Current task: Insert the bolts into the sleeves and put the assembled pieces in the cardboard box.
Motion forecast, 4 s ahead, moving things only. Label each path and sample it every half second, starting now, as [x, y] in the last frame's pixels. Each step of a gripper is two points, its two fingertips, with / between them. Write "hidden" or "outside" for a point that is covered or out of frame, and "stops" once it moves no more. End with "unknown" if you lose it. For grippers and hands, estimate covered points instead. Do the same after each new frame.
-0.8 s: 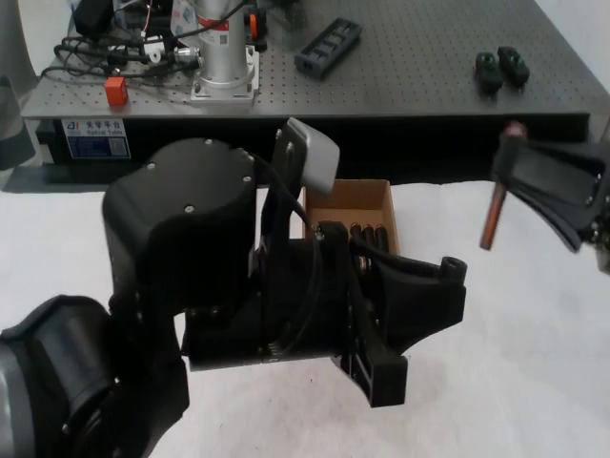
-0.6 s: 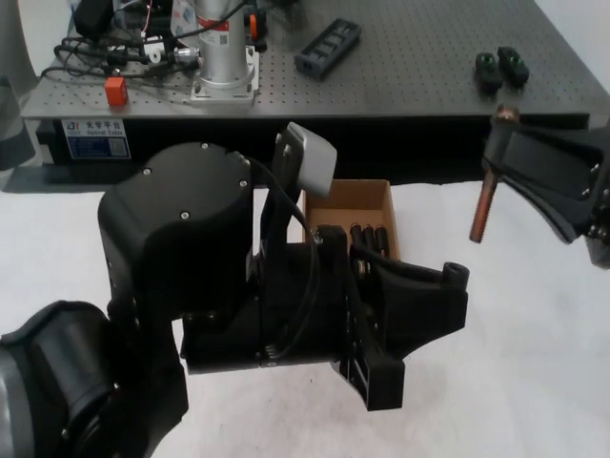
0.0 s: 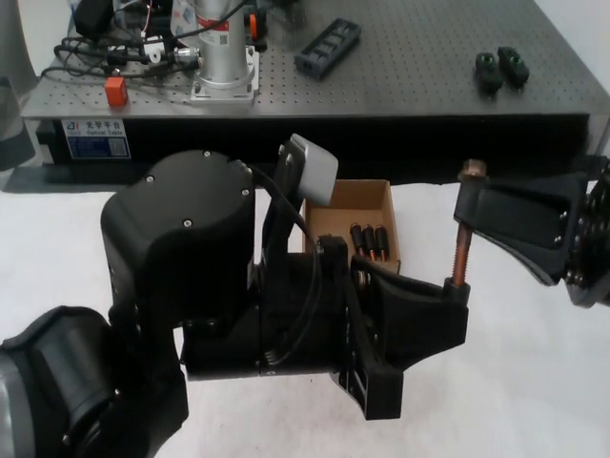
copper-colored bolt: [465, 227] [439, 300] [358, 156] [351, 194] [343, 232] [340, 247] stops
black sleeve: [454, 303] [443, 279] [358, 150] [350, 189] [343, 228] [339, 243] stops
left gripper: [451, 302]/[465, 324] [441, 278]/[456, 298] [351, 150]/[367, 156] [331, 144]/[347, 148] [311, 139]/[327, 141] [213, 187]/[226, 192] [101, 284]/[109, 289] [105, 405]/[112, 408] [107, 405]/[113, 408]
right gripper: [460, 199]/[465, 206] [457, 224]/[461, 230] [522, 241]/[525, 246] [524, 255]/[527, 259] [526, 268]/[529, 272] [535, 298]/[537, 302] [539, 346]/[541, 351] [504, 414]/[507, 408] [479, 456]/[482, 456]

